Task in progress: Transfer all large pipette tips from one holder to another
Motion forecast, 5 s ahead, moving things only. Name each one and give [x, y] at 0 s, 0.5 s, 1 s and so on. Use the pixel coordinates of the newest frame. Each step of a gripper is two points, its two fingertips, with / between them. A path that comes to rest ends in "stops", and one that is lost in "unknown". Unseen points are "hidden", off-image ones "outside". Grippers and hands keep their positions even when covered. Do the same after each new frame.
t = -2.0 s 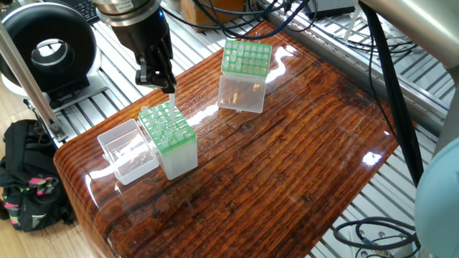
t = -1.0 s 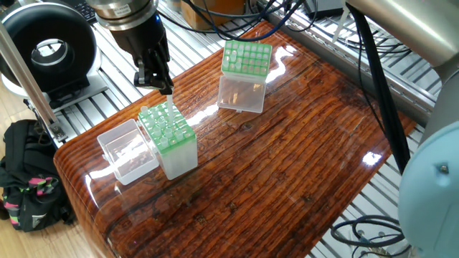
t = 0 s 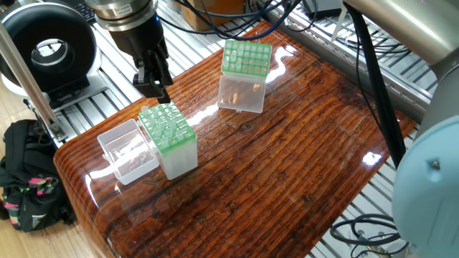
gripper: [165, 102]/[168, 85] [168, 91]/[170, 76] [185, 62]/[186, 48] [197, 56]/[197, 43] [203, 55]/[203, 42] [199, 73]/[200, 58] [207, 71]/[209, 60] [220, 66]/[222, 54] [221, 61]/[222, 48] [209, 59]/[210, 45] [189, 69]/[190, 55]

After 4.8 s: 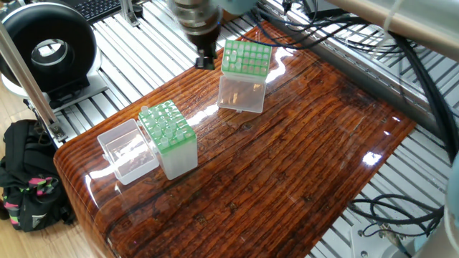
large clear pipette tip: [233, 59] [233, 54] [234, 50] stops
green-topped tip holder with clear lid: [245, 75] [246, 67] [247, 60] stops
gripper: [191, 67]/[192, 53] [181, 75]/[183, 63] [182, 77]/[184, 66] [194, 73]/[196, 61] [219, 63]/[219, 52] [229, 60]/[227, 49] [226, 59]/[228, 52] [228, 52]/[232, 43] [230, 38]/[233, 29] [225, 33]/[227, 24] [223, 35]/[224, 26]

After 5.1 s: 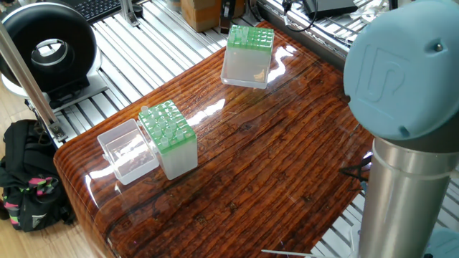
gripper: [223, 35]/[225, 26] [227, 39]/[228, 31] [228, 40]/[229, 32] [228, 42]/[229, 34] [228, 43]/[229, 36] [228, 45]/[229, 38] [229, 44]/[230, 37] [229, 43]/[230, 38] [230, 41]/[230, 40] [232, 39]/[232, 38] [233, 36]/[233, 36]

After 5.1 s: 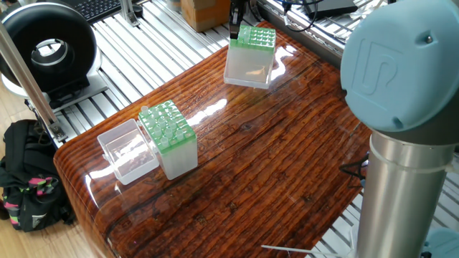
large clear pipette tip: [235, 48] [235, 47] [235, 47] [235, 47] [235, 44] [235, 40] stops
gripper: [233, 37]/[233, 37] [231, 35]/[231, 35] [226, 30]/[226, 30] [228, 27]/[228, 26] [233, 24]/[233, 23] [234, 22]/[234, 22] [234, 22]/[234, 21] [235, 21]/[235, 21] [235, 20]/[235, 20] [233, 19]/[233, 19] [229, 16]/[229, 16]

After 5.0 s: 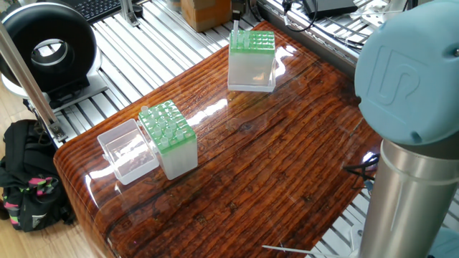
large clear pipette tip: [235, 38] [230, 34] [230, 27] [233, 18] [229, 18] [222, 22] [216, 24] [202, 28] [181, 37] [166, 59] [161, 70]
gripper: [234, 19]/[234, 19] [230, 17]/[230, 17] [228, 16]/[228, 15] [230, 15]/[230, 15] [231, 8]/[231, 8] [233, 1]/[233, 1] outside [216, 6]/[216, 6] [216, 5]/[216, 5] [195, 10]/[195, 10] [169, 30]/[169, 29]

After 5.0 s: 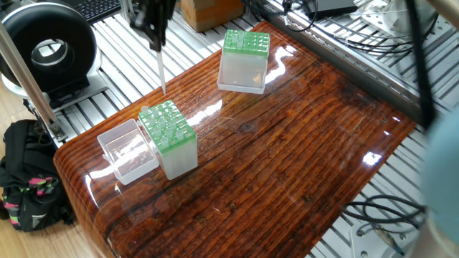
large clear pipette tip: [161, 70] [161, 70] [162, 76] [163, 90] [163, 90] [163, 90] [164, 95] [167, 121] stops
gripper: [157, 49]/[157, 49] [160, 65]/[160, 65] [162, 73]/[162, 73] [162, 78]/[163, 77] [165, 79]/[166, 78] [160, 84]/[166, 76] [158, 88]/[168, 75] [161, 85]/[169, 73] [175, 60]/[180, 49] [192, 41]/[195, 31] [203, 34]/[206, 24]

